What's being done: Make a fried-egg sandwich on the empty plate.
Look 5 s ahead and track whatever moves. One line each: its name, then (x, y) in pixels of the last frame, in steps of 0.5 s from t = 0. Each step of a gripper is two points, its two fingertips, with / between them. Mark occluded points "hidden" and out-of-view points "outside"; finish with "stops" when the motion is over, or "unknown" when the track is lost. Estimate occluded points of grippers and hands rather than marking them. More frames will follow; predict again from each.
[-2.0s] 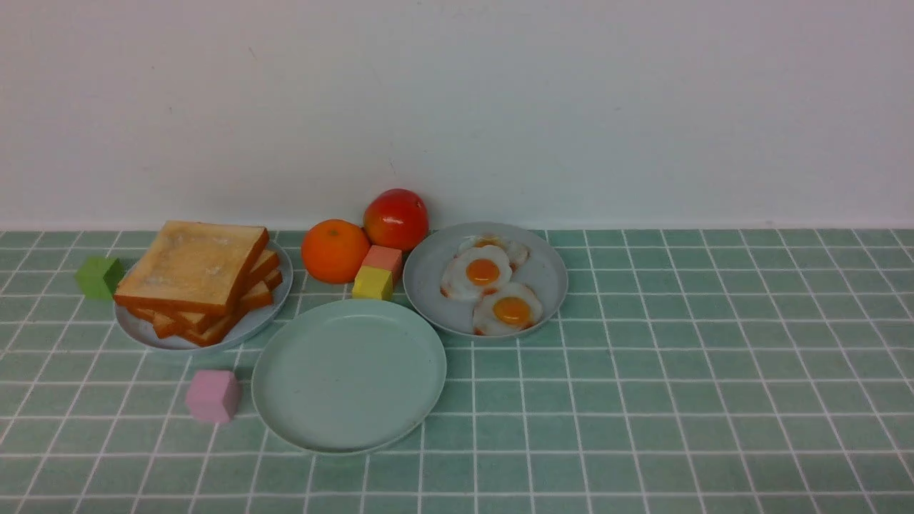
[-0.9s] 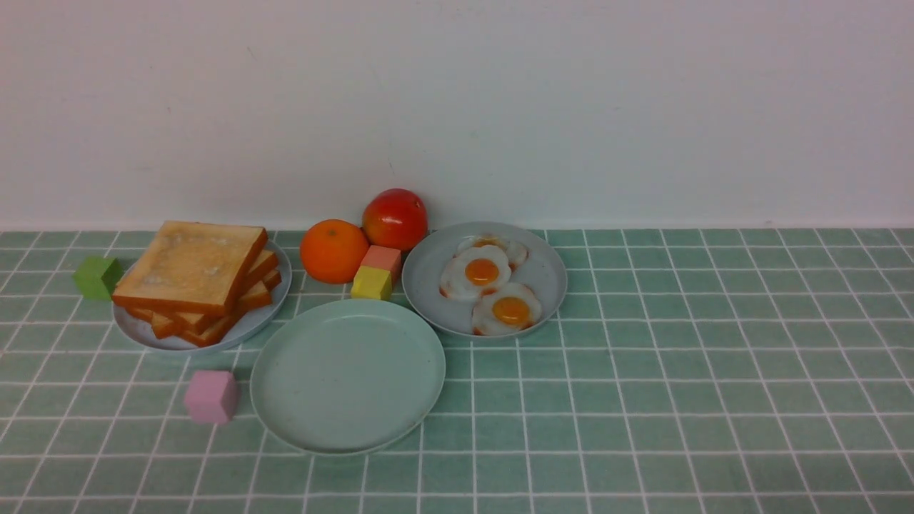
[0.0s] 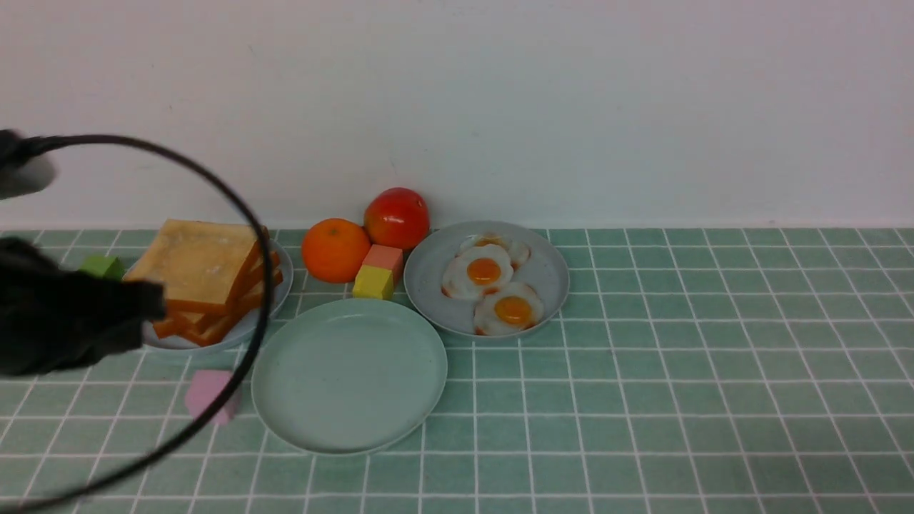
toast slice: (194, 267) (193, 268) (191, 270) (219, 291) (291, 340) (318, 360) (338, 373) (348, 378) stops
robot's left gripper: (121, 339)/(123, 338) (204, 254)/(228, 255) (221, 259)/(261, 267) (234, 257)/(236, 257) (331, 301)/(333, 302) (380, 348)/(387, 352) (377, 346)/(409, 367) (309, 177)/(309, 177) (144, 327)/(144, 327) (135, 330)/(135, 330) (135, 331)/(135, 331)
robot's right gripper: outside outside outside outside outside outside outside (742, 273)/(751, 273) (540, 271)/(555, 273) (499, 268)/(522, 276) (497, 261)/(521, 269)

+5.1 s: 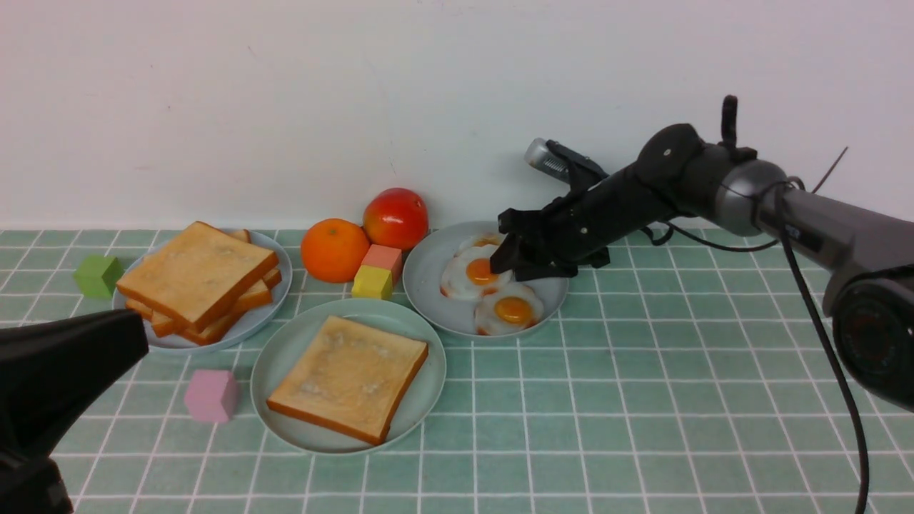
toast slice: (197, 277) (197, 277) (197, 277) (197, 277) (197, 277) (197, 277) (197, 277) (197, 277) (194, 279) (182, 283) (192, 295)
fried egg: (477, 273) (476, 273) (473, 264) (421, 273) (352, 358) (350, 368) stops
robot's left gripper: (135, 331)/(135, 331) (136, 332)/(136, 332) (135, 335)/(136, 335) (116, 378)/(116, 378) (116, 384)/(117, 385) (115, 390)/(117, 391) (182, 495)/(182, 495) (191, 292)/(191, 292) (221, 246)/(255, 259) (231, 270)/(254, 278) (213, 242)/(216, 243)
robot's right gripper: (493, 265)/(516, 272) (490, 268)/(509, 274) (496, 265)/(502, 267) (452, 228)/(458, 229) (370, 329)/(376, 329) (360, 332)/(396, 336) (538, 236)/(538, 235) (799, 312)/(803, 310) (886, 344)/(893, 341) (878, 356)/(886, 351) (882, 374)/(892, 368)

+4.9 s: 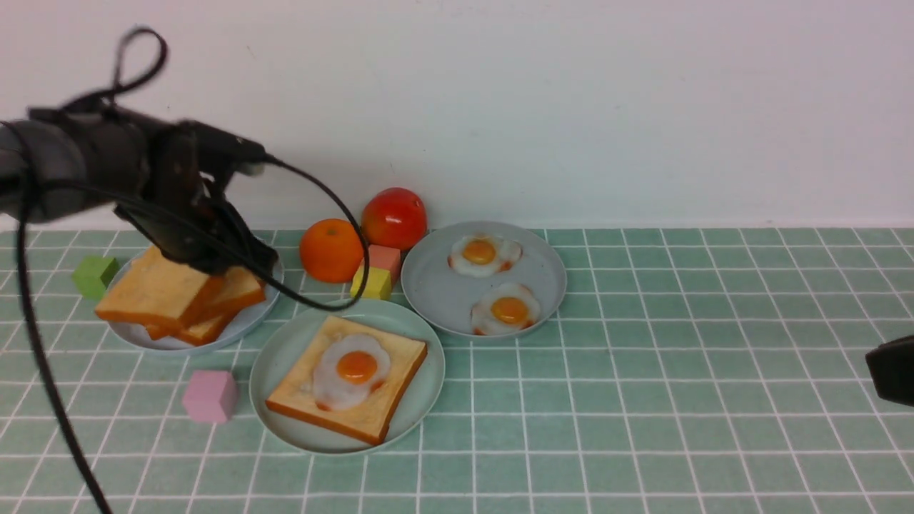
toast slice: (166, 286) (297, 331) (333, 363) (336, 364) stops
robot's left gripper: (221, 261)/(224, 262) (356, 303)/(359, 305) (393, 348)/(397, 350) (382, 323)/(419, 339) (354, 262)/(354, 262) (109, 503)/(109, 503) outside outside stops
robot's right gripper: (882, 371)/(891, 366) (884, 377)/(893, 371) outside outside outside outside outside outside outside outside outside

